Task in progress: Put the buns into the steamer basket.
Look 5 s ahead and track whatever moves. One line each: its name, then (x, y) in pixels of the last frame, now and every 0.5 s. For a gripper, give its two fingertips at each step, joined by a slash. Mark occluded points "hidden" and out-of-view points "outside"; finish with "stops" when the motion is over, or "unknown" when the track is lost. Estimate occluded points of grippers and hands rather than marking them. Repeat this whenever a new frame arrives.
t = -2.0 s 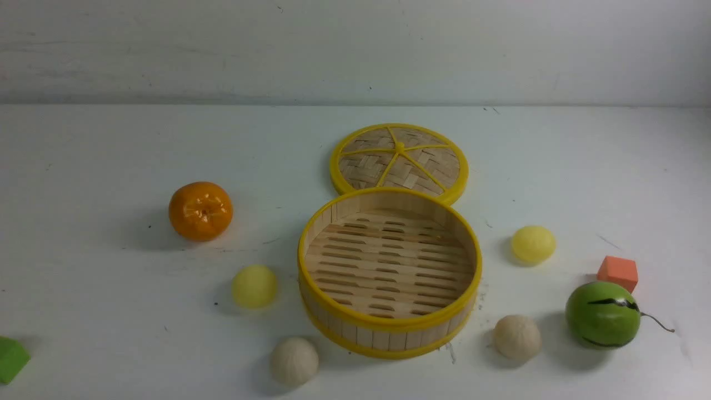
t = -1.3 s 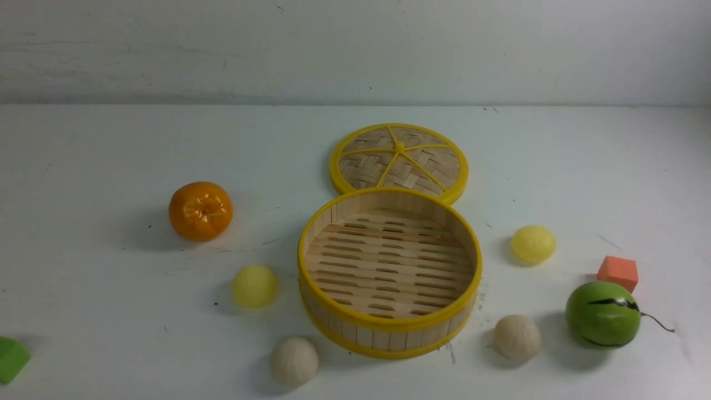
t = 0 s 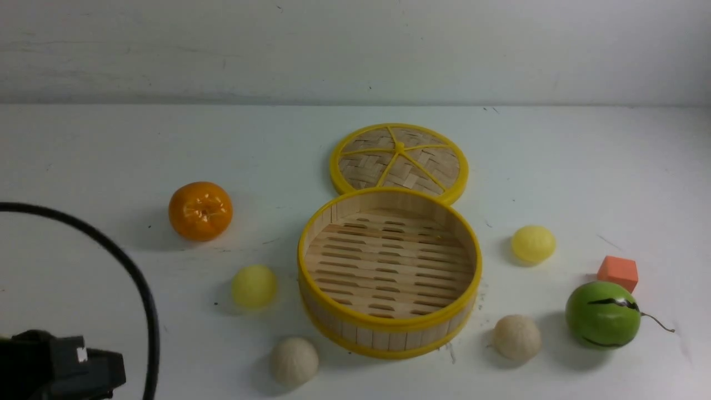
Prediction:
yellow bun: (254, 287) (254, 287) (254, 287) (254, 287) (255, 287) (256, 286) (259, 257) (286, 219) (352, 222) (343, 232) (344, 232)
robot's left gripper: (102, 371)/(117, 363) (238, 294)/(239, 294) (263, 268)/(263, 268) (250, 267)/(269, 271) (250, 271)/(269, 276) (251, 275)/(270, 280) (263, 275)/(264, 276) (302, 183)/(303, 183) (357, 220)/(357, 220) (327, 203)/(357, 212) (283, 287)/(283, 287)

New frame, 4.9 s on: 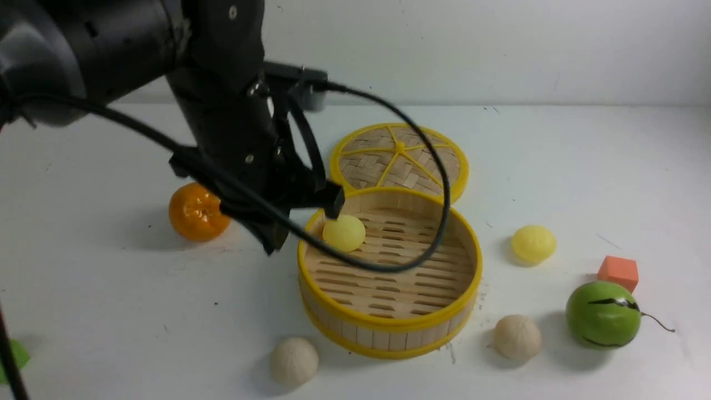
white bun: (294, 361) (294, 361) (294, 361) (294, 361) (294, 361) (293, 364) (296, 317) (331, 276) (349, 268) stops
robot's left gripper: (288, 236)/(288, 236) (300, 327)/(313, 331) (295, 333)/(316, 340) (295, 322)/(316, 329) (300, 326)/(320, 337) (299, 341)/(317, 351) (296, 345)/(296, 345) (365, 239)/(365, 239) (359, 255)/(365, 258) (345, 184)/(375, 193) (259, 198)/(259, 198)

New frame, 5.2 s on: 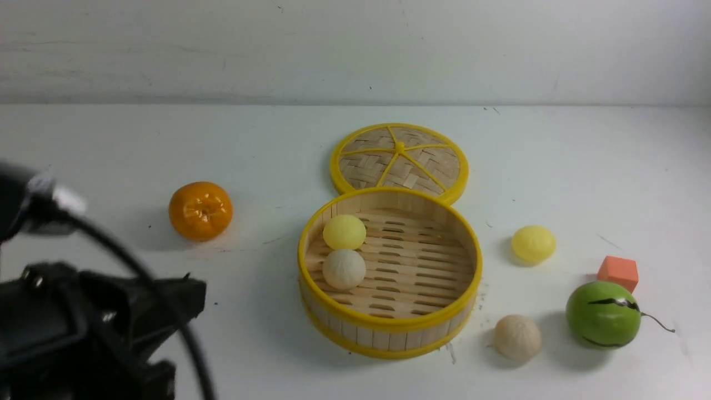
white bun: (517, 338) (517, 338) (517, 338) (517, 338) (517, 338) (517, 338) (517, 338) (517, 316) (518, 293) (424, 225) (407, 243)
robot's left gripper: (205, 278)/(206, 279) (124, 375)/(124, 375) outside stops
robot's right gripper: outside outside outside (669, 360)/(697, 357) (520, 332)/(541, 326) (500, 326)/(523, 319) (499, 324)/(522, 317) (498, 332)/(518, 326) (523, 317)/(525, 316) (411, 217)/(414, 216) (395, 231)/(424, 223)

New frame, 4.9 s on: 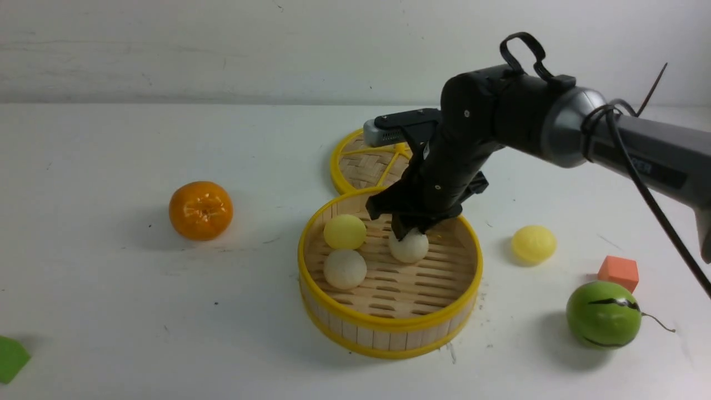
yellow bun: (533, 244) (533, 244) (535, 244) (536, 243) (538, 242) (461, 263) (401, 281) stops
robot's right gripper: (394, 235)/(414, 229) (547, 211)/(575, 207) (521, 230)/(545, 230) (518, 234)/(538, 234) (535, 234)/(537, 233) (433, 241)/(435, 240) (388, 275)/(406, 269) (489, 249)/(502, 246) (663, 340)/(663, 339) outside outside

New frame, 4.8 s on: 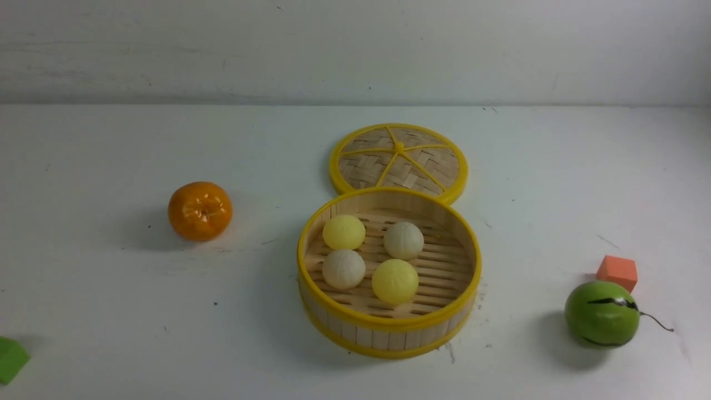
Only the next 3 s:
robot's left gripper: outside outside outside (22, 391)/(22, 391) outside stops

